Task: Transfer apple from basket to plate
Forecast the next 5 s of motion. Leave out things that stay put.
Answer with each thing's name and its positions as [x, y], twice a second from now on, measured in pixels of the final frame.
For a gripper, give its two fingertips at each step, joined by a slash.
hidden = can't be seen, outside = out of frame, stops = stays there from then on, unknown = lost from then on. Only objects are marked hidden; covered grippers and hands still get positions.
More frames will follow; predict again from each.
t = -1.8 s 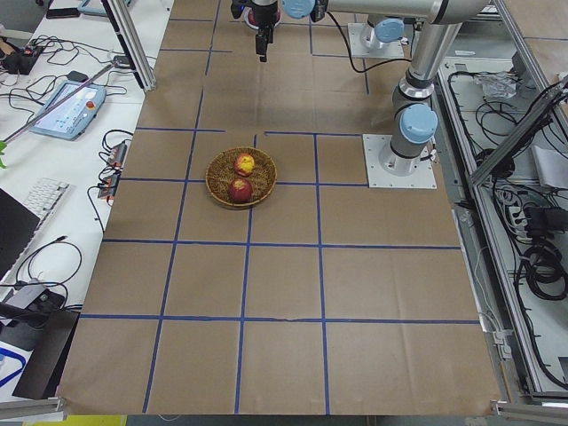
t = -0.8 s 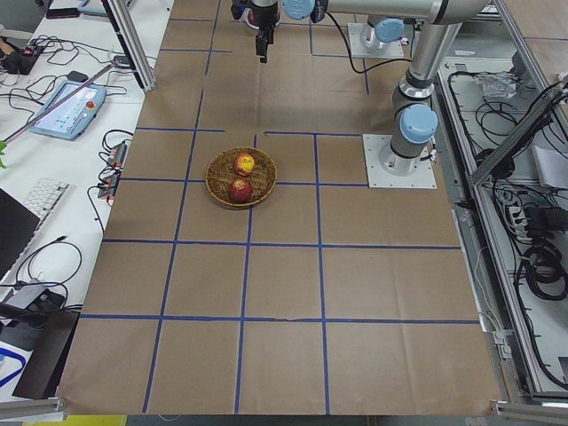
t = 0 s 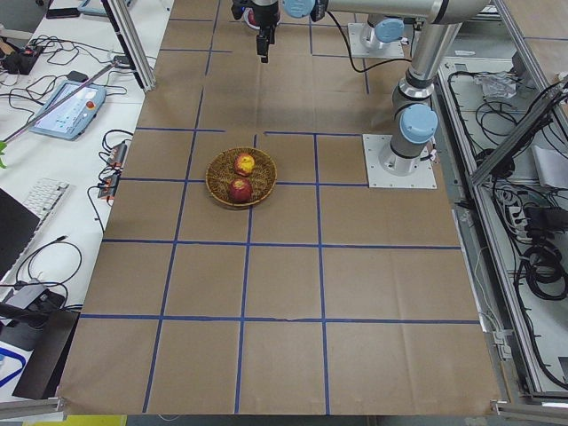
yellow-red apple: [244, 164] [244, 164] [244, 164] [244, 164] [244, 164] [244, 164] [244, 164] [243, 163] [242, 153] [249, 123] [255, 94]
robot's left gripper: [265, 63]/[271, 45] [266, 66]/[271, 48] [257, 82]/[260, 63] [244, 116]/[254, 97] [234, 146]/[247, 129] [238, 165]/[251, 149] [240, 173]/[252, 157] [243, 174]/[251, 163] [240, 164]/[247, 154] [244, 122]/[247, 113] [255, 95]/[257, 87]

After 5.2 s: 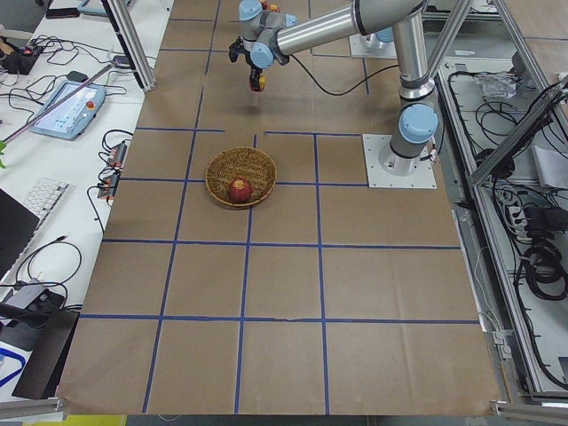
robot's left gripper: [258, 92]/[260, 84] [261, 92]/[263, 84] [262, 92]/[264, 85] [260, 90]/[264, 77] [257, 78]/[262, 64] [265, 72]/[271, 56] [283, 67]/[288, 50] stops
robot's right gripper: outside outside outside outside outside outside [268, 4]/outside [264, 39]/[266, 26] [259, 70]/[261, 57] [262, 88]/[263, 75] [261, 91]/[263, 80]

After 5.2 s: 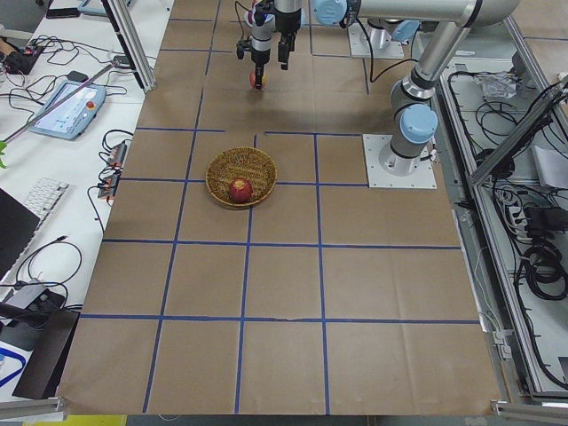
yellow-red apple: [257, 80] [255, 48] [253, 16] hidden hidden hidden hidden hidden hidden hidden hidden
robot's right gripper: [259, 89]/[261, 80] [251, 68]/[252, 60] [254, 27]/[254, 19] [263, 2]/outside [265, 4]/outside [264, 5]/outside [263, 4]/outside outside outside outside outside

